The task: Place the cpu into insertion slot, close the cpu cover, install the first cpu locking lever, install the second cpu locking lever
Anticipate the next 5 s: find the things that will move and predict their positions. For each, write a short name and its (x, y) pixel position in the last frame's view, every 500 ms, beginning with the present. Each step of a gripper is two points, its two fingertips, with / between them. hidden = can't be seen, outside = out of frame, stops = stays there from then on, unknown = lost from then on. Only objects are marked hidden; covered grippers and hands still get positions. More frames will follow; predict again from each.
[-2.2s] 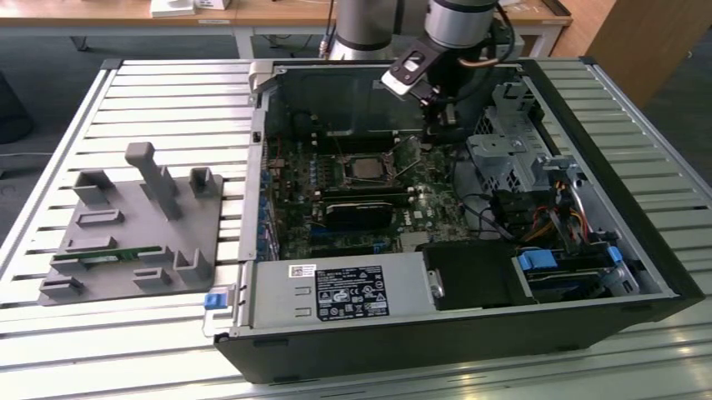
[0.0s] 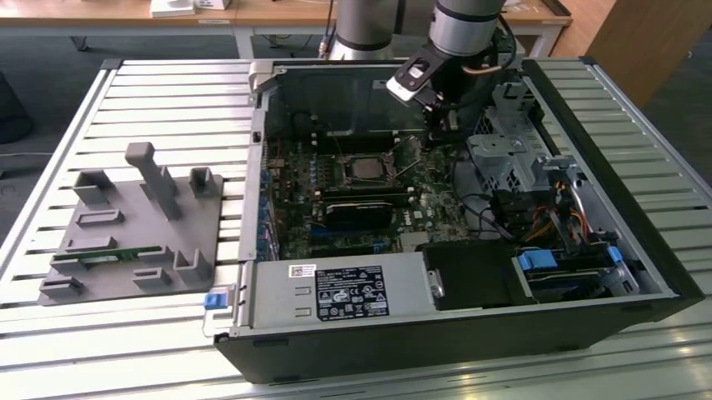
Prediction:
metal CPU socket cover: (406, 157) (406, 156) (405, 156) (404, 155) (402, 155) (399, 154) (396, 153) (391, 152) (383, 156) (371, 167) (368, 169)
gripper: (428, 153)/(428, 152) (426, 153)/(426, 153) (424, 153)/(424, 153) (422, 153)/(422, 153) (418, 154)/(418, 153) (414, 154)/(414, 154) (409, 154)/(409, 154) (404, 155)/(404, 155) (399, 155)/(399, 155) (395, 156)/(395, 155) (391, 156)/(391, 156)

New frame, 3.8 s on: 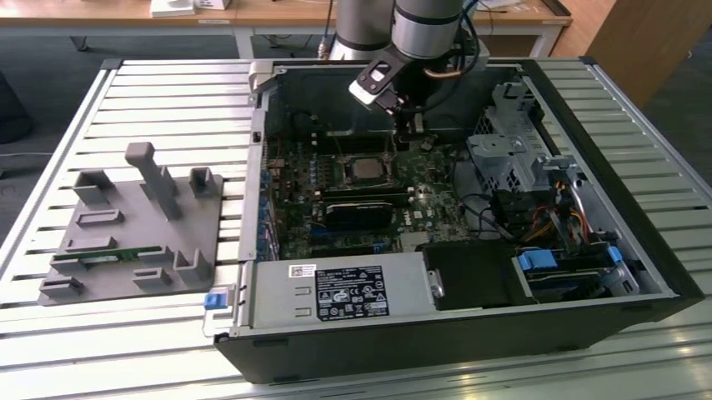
metal CPU socket cover: (388, 152) (376, 163) (368, 169) stops
gripper: (401, 155)/(401, 155) (396, 156)/(396, 155) (392, 156)/(392, 156) (389, 157)/(389, 157) (385, 158)/(385, 157) (381, 158)/(381, 158) (377, 158)/(376, 158) stops

